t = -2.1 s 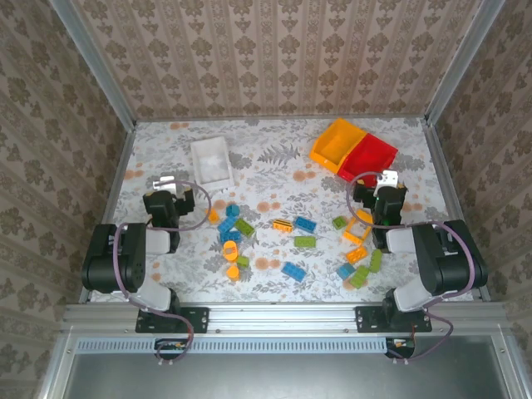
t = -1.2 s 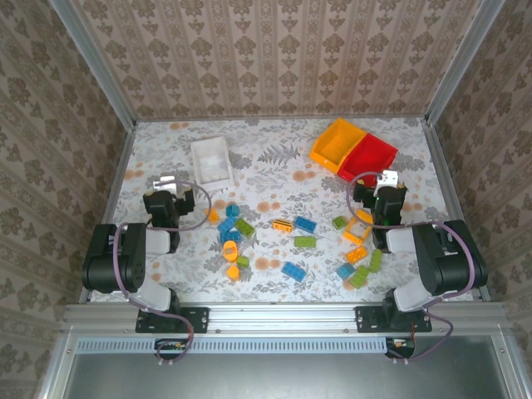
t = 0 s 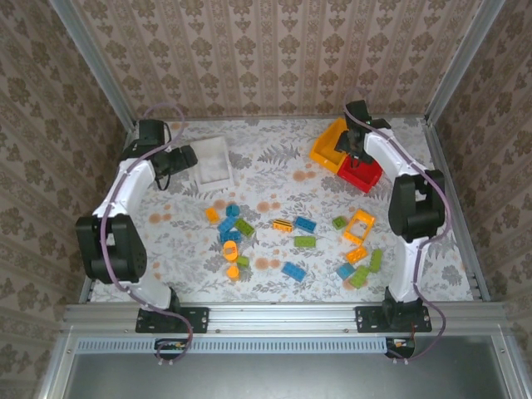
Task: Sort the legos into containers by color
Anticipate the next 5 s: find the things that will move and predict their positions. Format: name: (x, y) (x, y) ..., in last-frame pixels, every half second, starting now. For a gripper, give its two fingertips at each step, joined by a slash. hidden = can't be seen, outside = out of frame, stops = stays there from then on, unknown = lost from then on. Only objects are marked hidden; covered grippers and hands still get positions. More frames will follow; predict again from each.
white bin: (212, 164) (212, 164) (223, 166) (236, 168) (245, 168) stops
yellow bin: (338, 145) (334, 148) (307, 160) (293, 168) stops
red bin: (367, 162) (367, 160) (342, 165) (330, 168) stops
orange window frame lego: (358, 226) (358, 226) (358, 226) (358, 226) (358, 226) (358, 226) (358, 226) (358, 226) (348, 208) (338, 190) (327, 171)
robot's left gripper: (168, 170)/(190, 161) (180, 171)/(198, 165) (198, 172)/(205, 171) (226, 174)/(230, 175) (227, 173)/(231, 173) (225, 172)/(240, 170) (269, 193)/(288, 197) (286, 220)/(304, 226) (274, 213)/(294, 218) (273, 184)/(295, 187) (297, 174)/(319, 178)
robot's right gripper: (346, 149)/(365, 157) (349, 152)/(355, 154) (319, 162)/(325, 162) (308, 168)/(314, 168) (304, 171)/(313, 170) (324, 162)/(342, 164) (370, 223)/(382, 229) (368, 232)/(369, 233) (363, 185)/(363, 185) (333, 162)/(334, 162) (334, 169)/(336, 169)

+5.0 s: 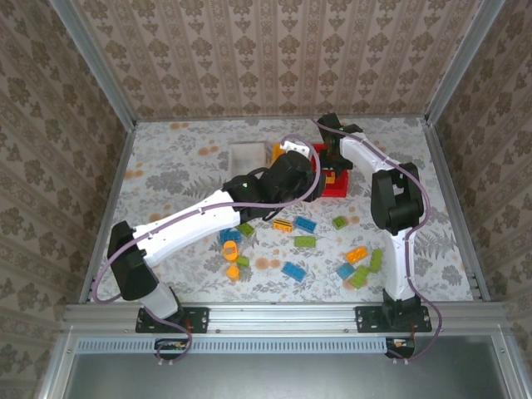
long green lego brick: (244, 227) hidden hidden hidden hidden hidden hidden hidden hidden (248, 180) hidden
robot's left gripper: (297, 174)/(319, 178) (278, 188)/(298, 191) (247, 217)/(262, 213) (246, 235)/(260, 225) (246, 238)/(258, 227) (242, 235)/(253, 224) (246, 229)/(250, 226) (240, 175)/(245, 173) (248, 178)/(254, 177) (245, 181)/(256, 179) (277, 201)/(297, 206)
robot's right gripper: (334, 169)/(335, 169) (330, 155)/(337, 156) (310, 180)/(322, 179) (301, 212)/(317, 210) (302, 213)/(317, 212) (301, 214)/(317, 213) (301, 212)/(315, 211) (299, 202)/(313, 203) (299, 197)/(314, 198) (315, 211)/(331, 214) (337, 254)/(356, 262)

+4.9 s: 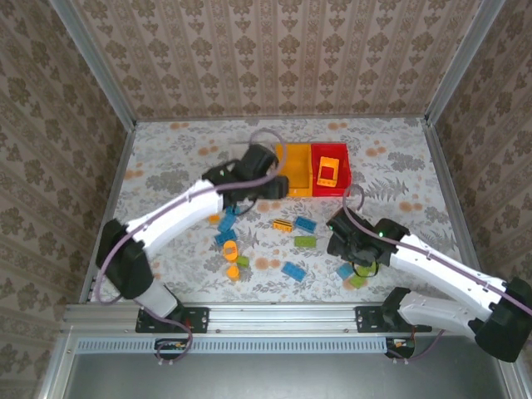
square teal lego brick: (345, 270) hidden hidden hidden hidden hidden hidden hidden hidden (290, 184) (290, 184)
robot's left gripper: (263, 187)/(282, 188) (284, 239)/(301, 251) (287, 237)/(304, 249) (266, 224)/(285, 232) (243, 209)/(264, 211) (238, 211)/(260, 212) (232, 239)/(249, 236) (239, 255)/(261, 255) (235, 256)/(255, 258) (236, 259)/(255, 261) (237, 260)/(254, 262)
robot's right gripper: (335, 247)/(353, 253) (337, 266)/(353, 279) (337, 269)/(346, 279) (317, 238)/(326, 243) (290, 184)/(299, 186) (286, 182)/(300, 184) (278, 184)/(294, 183) (303, 225)/(321, 221) (298, 233)/(315, 230) (293, 240)/(310, 237) (293, 242)/(310, 239)

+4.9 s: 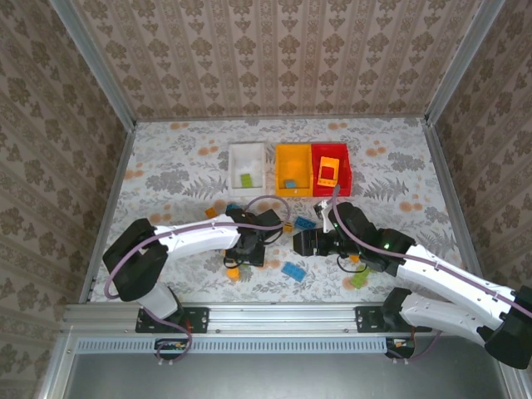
orange lego with black stripes: (283, 225) hidden (283, 225) (283, 225) (283, 225) (283, 225) hidden hidden hidden hidden (330, 167)
robot's left gripper: (236, 259)/(254, 262) (244, 262)/(258, 265) (249, 241)/(258, 242) (242, 174)/(251, 174) (244, 177)/(254, 177) (241, 178)/(252, 177) (234, 206)/(248, 204) (217, 230)/(230, 226) (224, 231)/(237, 227) (256, 215)/(270, 213) (288, 202)/(304, 203)
robot's right gripper: (293, 242)/(310, 239) (293, 242)/(310, 240) (296, 239)/(312, 237) (284, 214)/(301, 212) (283, 212)/(301, 211) (282, 213)/(300, 212) (279, 234)/(299, 224) (276, 234)/(291, 218) (281, 226)/(285, 221) (318, 176)/(324, 174) (328, 159)/(334, 160)

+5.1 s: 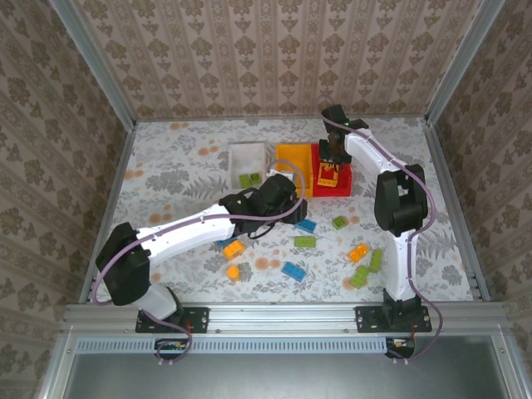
robot's left gripper: (286, 205)/(302, 207) (235, 211)/(253, 211) (216, 212)/(236, 216) (223, 206)/(241, 209) (229, 208)/(239, 210) (253, 190)/(263, 193) (290, 170)/(299, 173) (290, 174)/(304, 179) (287, 172)/(302, 177) (311, 228)/(327, 240) (307, 234)/(323, 245)
robot's right gripper: (326, 160)/(333, 161) (319, 156)/(333, 158) (301, 179)/(319, 181) (295, 199)/(312, 201) (294, 200)/(311, 202) (299, 195)/(316, 197) (317, 179)/(333, 183) (318, 182)/(334, 186) (331, 190)/(347, 196) (355, 245)/(368, 256) (351, 249)/(362, 259)

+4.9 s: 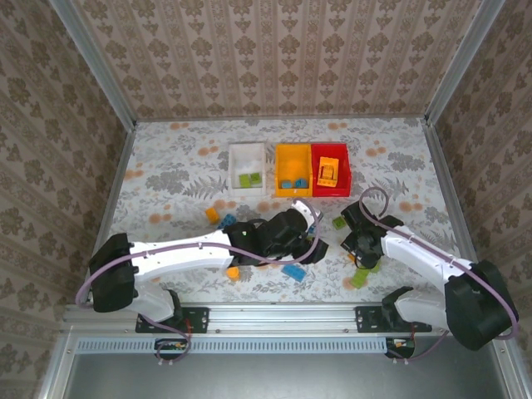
long orange lego brick: (358, 253) hidden hidden hidden hidden hidden (332, 172) stops
robot's left gripper: (307, 235)/(323, 246) (302, 229)/(320, 239) (273, 187)/(293, 188) (243, 186)/(261, 180) (228, 209)/(245, 203) (220, 223)/(239, 219) (255, 221)/(274, 227) (295, 223)/(306, 242) (303, 227)/(311, 246) (305, 226)/(312, 242) (295, 221)/(307, 243)
robot's right gripper: (350, 248)/(362, 259) (351, 246)/(358, 252) (333, 181)/(341, 184) (325, 167)/(334, 170) (323, 170)/(339, 174) (310, 186)/(328, 188) (306, 228)/(323, 227) (342, 206)/(363, 212) (350, 212)/(371, 220) stops

